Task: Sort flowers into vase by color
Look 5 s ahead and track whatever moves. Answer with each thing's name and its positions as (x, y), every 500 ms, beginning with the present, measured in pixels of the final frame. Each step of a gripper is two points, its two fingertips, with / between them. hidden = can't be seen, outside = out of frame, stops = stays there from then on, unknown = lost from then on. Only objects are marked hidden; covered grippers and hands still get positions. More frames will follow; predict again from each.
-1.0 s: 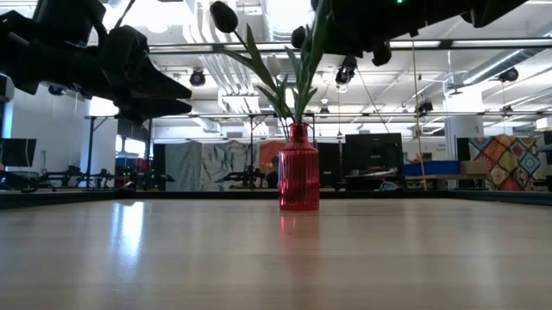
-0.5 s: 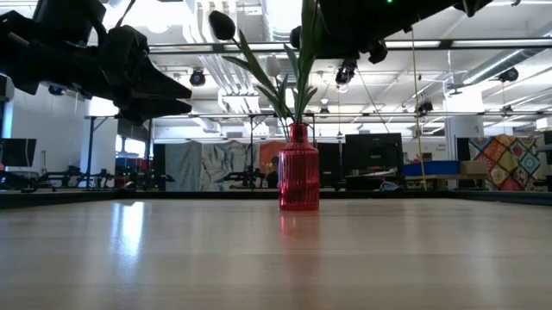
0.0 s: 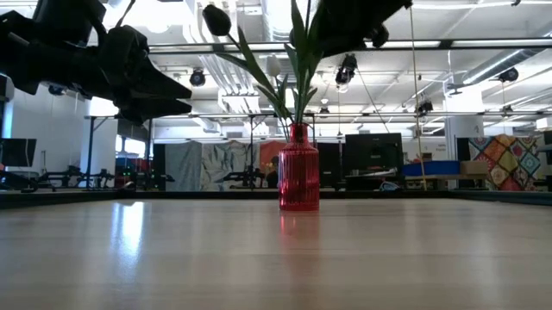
red tulip with green leaves: (305, 71) (311, 72) (315, 73) stops
robot's left gripper: (190, 108)/(190, 96) (190, 108)/(190, 96) (190, 108)/(190, 96) (191, 102)/(191, 95) (185, 79)/(185, 79) (177, 78)/(177, 78) (171, 67)/(171, 67) (154, 58)/(154, 58) (137, 76)/(137, 76) (143, 86)/(143, 86) (144, 92)/(144, 92)
robot's right gripper: (305, 56)/(314, 58) (323, 53)/(330, 54) (356, 42)/(361, 45) (396, 80)/(397, 80) (399, 87)/(399, 87) (413, 98)/(413, 98) (423, 81)/(423, 81) (428, 70)/(428, 70) (430, 73)/(430, 73) (425, 89)/(425, 89) (424, 93)/(424, 93)

